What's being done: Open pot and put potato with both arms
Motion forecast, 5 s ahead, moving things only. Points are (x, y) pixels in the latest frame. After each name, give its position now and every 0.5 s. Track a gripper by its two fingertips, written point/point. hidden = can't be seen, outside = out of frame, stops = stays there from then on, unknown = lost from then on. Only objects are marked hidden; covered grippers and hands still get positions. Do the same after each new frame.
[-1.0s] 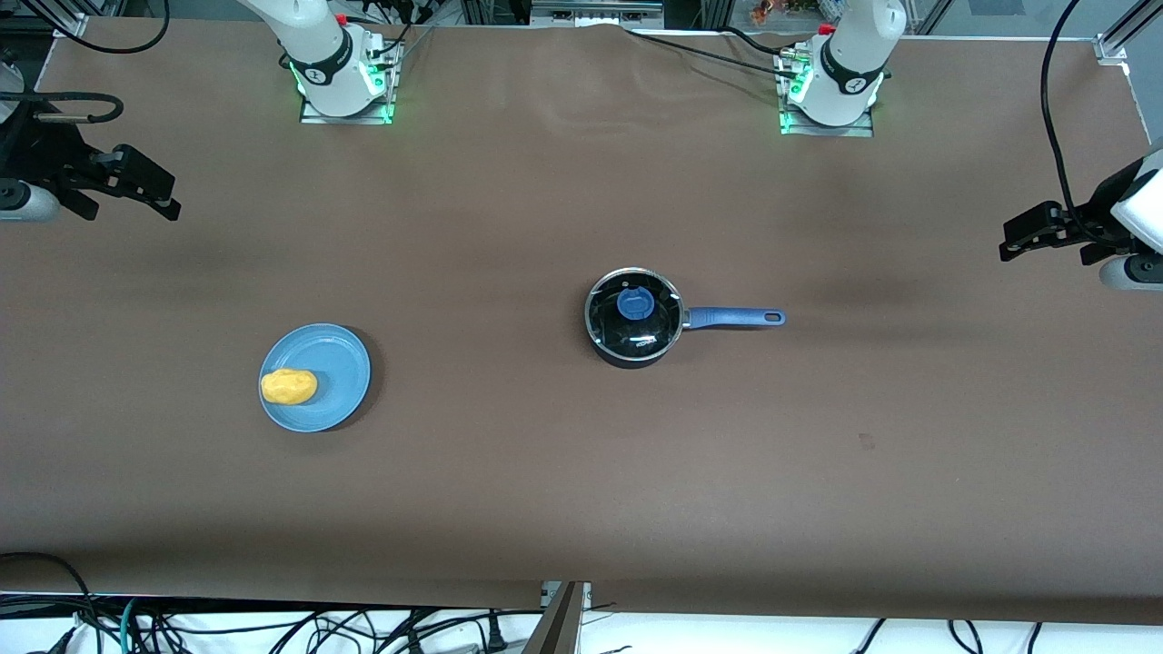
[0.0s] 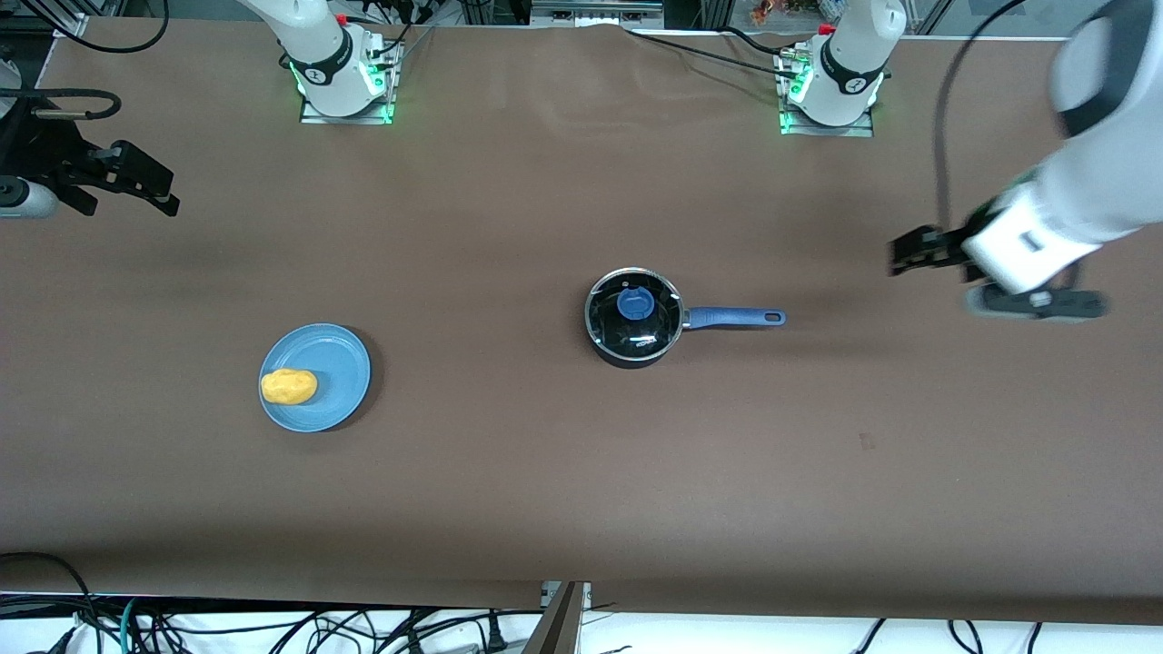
yellow potato: (289, 385) (289, 385) (289, 385) (289, 385) (289, 385) (289, 385) (294, 389) (295, 391) (304, 384) (322, 371) (384, 351)
robot's left gripper: (896, 266)/(966, 269) (729, 306)/(790, 298) (657, 312)/(712, 302) (620, 299)/(672, 292) (610, 287)/(660, 279) (613, 290)/(657, 282) (614, 293)/(654, 285) stops
robot's right gripper: (96, 209)/(171, 210) (97, 208)/(173, 208) (129, 241)/(201, 239) (214, 352)/(272, 347) (256, 386)/(306, 385) (259, 385)/(306, 386) (265, 385)/(310, 389) (269, 386)/(310, 390) (274, 388)/(310, 390) (291, 372)/(328, 375) (351, 349)/(387, 358)

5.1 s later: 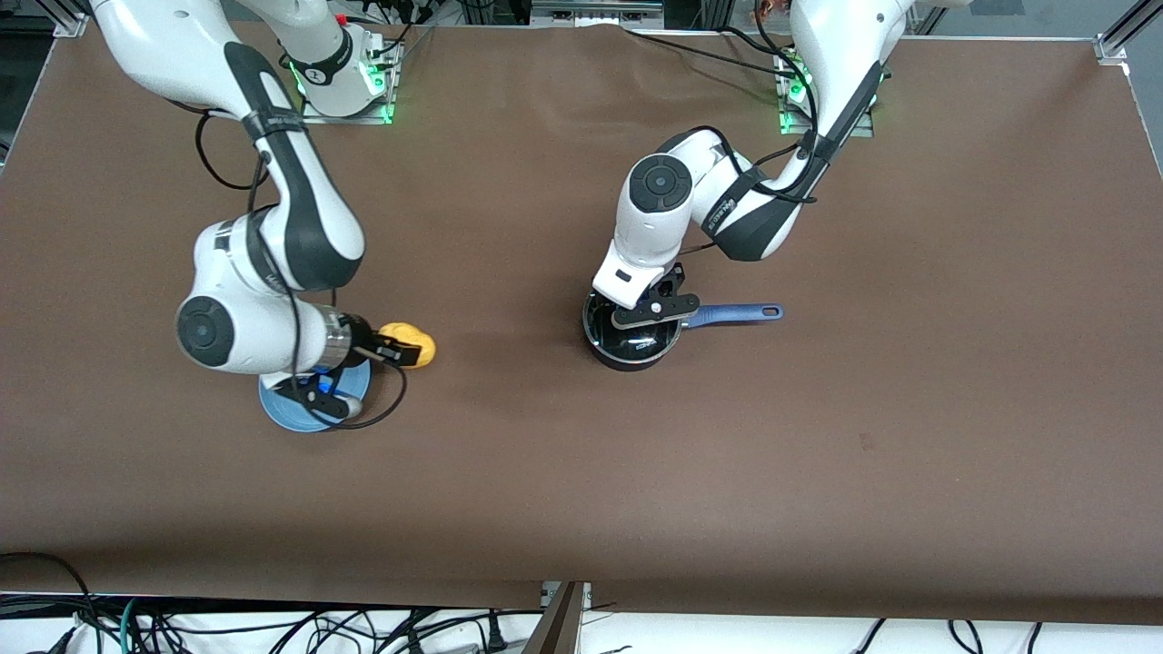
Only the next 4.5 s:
yellow potato: (407, 345) (427, 337) (448, 330) (468, 322) (522, 325) (578, 328) (623, 332) (623, 336) stops
glass lid with blue knob: (632, 316) (646, 327) (660, 339) (674, 350) (767, 354) (864, 357) (941, 360) stops
robot's left gripper: (618, 301)/(655, 293) (620, 304)/(653, 296) (632, 322)/(667, 313) (656, 335)/(691, 326) (815, 369)/(856, 370) (950, 355)/(988, 362) (945, 338)/(979, 341) (963, 349)/(1015, 355) (959, 319)/(1021, 323) (999, 257)/(1070, 260)
robot's right gripper: (376, 339)/(412, 352) (417, 322)/(451, 340) (416, 323)/(450, 341) (442, 309)/(475, 331) (525, 284)/(554, 309) (615, 270)/(640, 299) (603, 282)/(633, 319) (490, 294)/(534, 325) (277, 248)/(338, 257) (193, 204)/(264, 203)

